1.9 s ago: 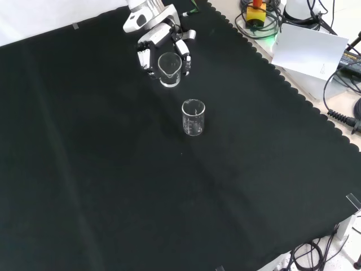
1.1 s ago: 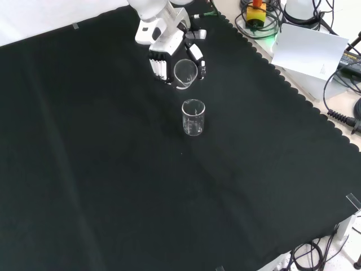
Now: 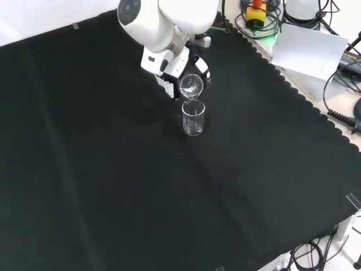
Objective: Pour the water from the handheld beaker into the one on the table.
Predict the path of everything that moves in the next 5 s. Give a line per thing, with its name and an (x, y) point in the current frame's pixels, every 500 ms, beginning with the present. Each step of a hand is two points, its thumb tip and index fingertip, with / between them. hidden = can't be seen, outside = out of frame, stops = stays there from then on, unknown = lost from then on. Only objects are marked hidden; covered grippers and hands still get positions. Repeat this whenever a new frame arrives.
five-fingered robot hand: (207, 85)/(178, 97) (206, 84)/(177, 97) (206, 84)/(177, 98) (208, 84)/(179, 99) (209, 85)/(180, 99) (209, 85)/(180, 100) (210, 86)/(181, 100) (209, 86)/(181, 100) (210, 86)/(182, 101) (211, 85)/(183, 101) (212, 85)/(185, 102)

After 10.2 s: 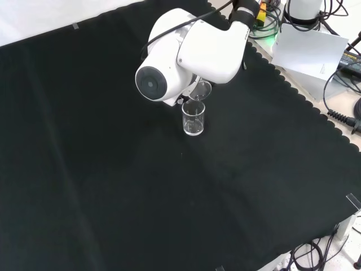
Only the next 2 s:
clear glass beaker: (198, 84) (196, 83) (195, 83) (186, 81) (175, 76)
five-fingered robot hand: (215, 83)/(186, 99) (214, 82)/(185, 98) (213, 81)/(183, 97) (203, 81)/(173, 93) (192, 78)/(161, 88)

